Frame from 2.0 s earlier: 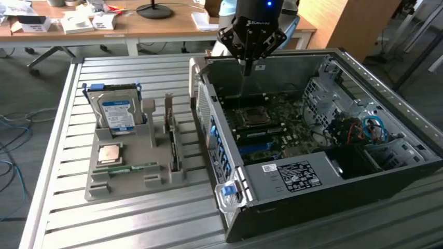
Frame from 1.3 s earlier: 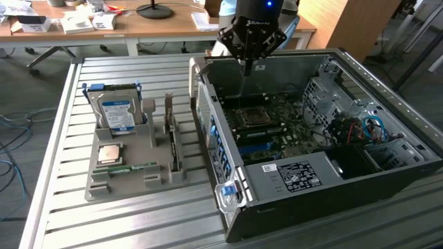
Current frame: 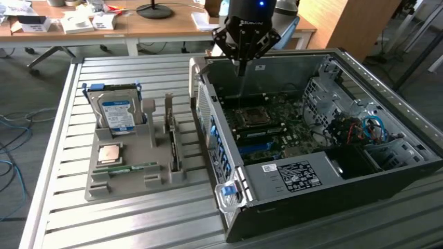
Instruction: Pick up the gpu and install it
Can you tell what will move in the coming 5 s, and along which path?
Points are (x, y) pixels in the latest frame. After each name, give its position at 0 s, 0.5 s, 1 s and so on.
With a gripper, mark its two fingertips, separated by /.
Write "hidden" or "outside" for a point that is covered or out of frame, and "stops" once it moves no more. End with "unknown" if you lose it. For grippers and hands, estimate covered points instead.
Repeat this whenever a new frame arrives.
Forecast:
gripper: (239, 72)/(239, 72) (236, 72)/(236, 72) (233, 73)/(232, 73) (230, 73)/(230, 73) (228, 73)/(228, 73) (226, 74)/(225, 74) (224, 74)/(223, 74) (220, 74)/(220, 74) (215, 74)/(215, 74) (210, 75)/(210, 75) (207, 75)/(206, 75)

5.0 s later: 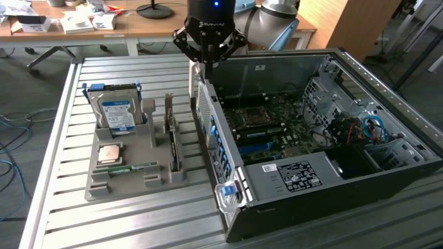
gripper: (207, 75)/(206, 75) (203, 75)/(203, 75) (200, 75)/(200, 75) (197, 75)/(197, 75) (194, 75)/(194, 75) (192, 75)/(191, 75) (189, 74)/(189, 74) (187, 74)/(186, 74) (184, 74)/(184, 74) (181, 74)/(180, 74) (177, 74)/(176, 75)

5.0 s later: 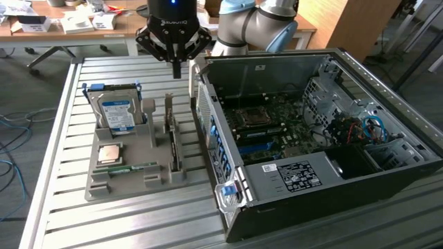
gripper: (177, 74)/(176, 75) (174, 75)/(173, 75) (173, 75)/(172, 75) (173, 75)/(172, 75) (172, 75)/(172, 76) (171, 77)/(170, 77) (169, 79)/(169, 79) (168, 81)/(168, 82) (167, 83)/(167, 83) stops

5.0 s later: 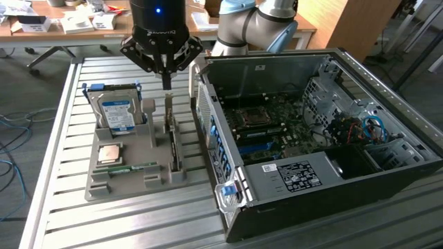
gripper: (167, 86)/(166, 86) (167, 87)/(166, 87) (167, 88)/(166, 88) (167, 89)/(166, 89) (167, 90)/(166, 90) (167, 90)/(166, 90) (167, 90)/(166, 90) (173, 89)/(160, 90) (175, 89)/(158, 90) stops

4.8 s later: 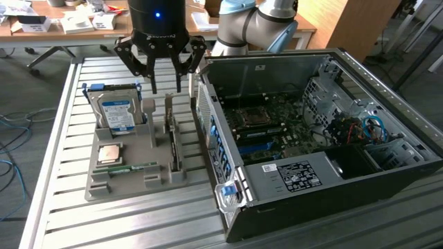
gripper: (177, 89)/(156, 90) (177, 90)/(156, 91) (177, 92)/(156, 94) (177, 95)/(156, 96) (178, 97)/(157, 99) (178, 99)/(157, 101) (178, 101)/(157, 103) (178, 103)/(158, 104) (178, 105)/(158, 106) (178, 107)/(158, 108) (178, 108)/(158, 110)

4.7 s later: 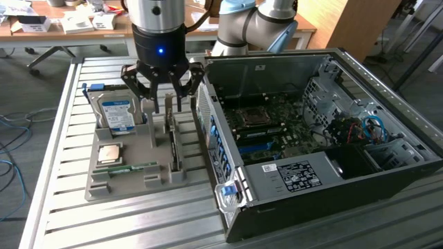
gripper: (178, 107)/(158, 109) (178, 109)/(158, 111) (178, 111)/(159, 112) (178, 112)/(159, 114) (178, 114)/(159, 115) (178, 116)/(159, 117) (178, 117)/(159, 119) stops

